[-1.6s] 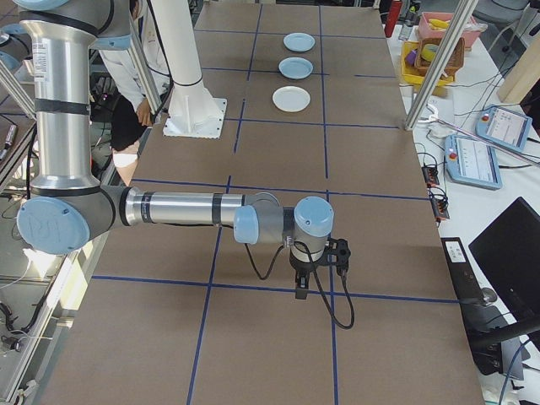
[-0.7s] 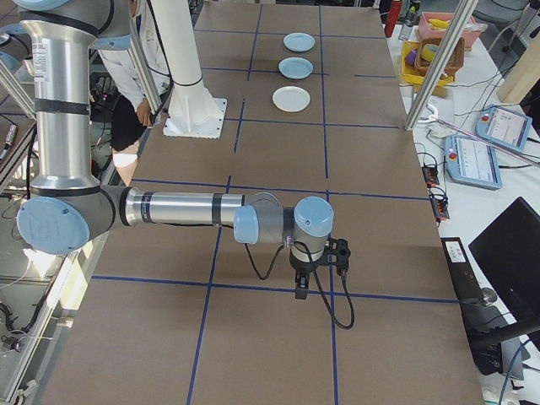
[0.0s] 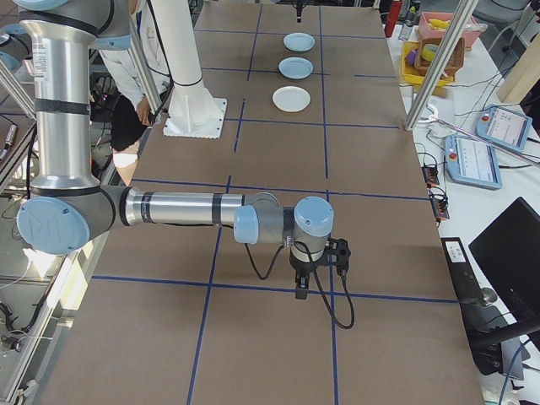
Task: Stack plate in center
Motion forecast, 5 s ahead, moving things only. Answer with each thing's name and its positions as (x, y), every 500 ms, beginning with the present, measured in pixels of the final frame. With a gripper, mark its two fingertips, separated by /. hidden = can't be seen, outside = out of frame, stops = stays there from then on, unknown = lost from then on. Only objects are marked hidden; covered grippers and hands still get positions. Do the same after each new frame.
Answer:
light blue plate: (299, 41) (299, 41) (299, 41) (298, 42) (296, 43) (297, 45) (301, 48) (304, 51) (300, 59) (297, 65) (296, 66)
left gripper: (299, 23)/(299, 19) (300, 30)/(300, 26) (300, 35)/(300, 31) (299, 37)/(299, 33) (296, 36)/(296, 34) (296, 38)/(296, 36) (298, 41)/(297, 38) (299, 44)/(299, 41) (296, 51)/(296, 48) (296, 58)/(294, 56) (299, 64)/(294, 62)

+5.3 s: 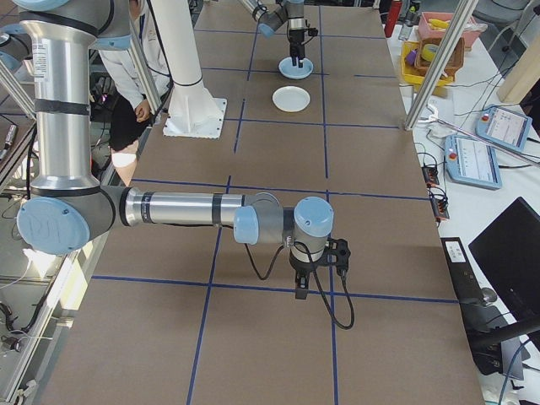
white plate: (291, 99) (291, 99) (290, 99) (289, 100) (293, 90) (294, 78) (295, 65) (296, 56) (297, 58) (297, 60) (296, 62)
left gripper: (300, 68)/(294, 66) (294, 83)/(291, 80) (288, 90)/(288, 87) (284, 91)/(284, 88) (288, 82)/(287, 79) (290, 69)/(289, 67) (292, 57)/(292, 55) (294, 48)/(294, 46) (294, 50)/(294, 47) (295, 48)/(295, 45) (298, 41)/(298, 38)

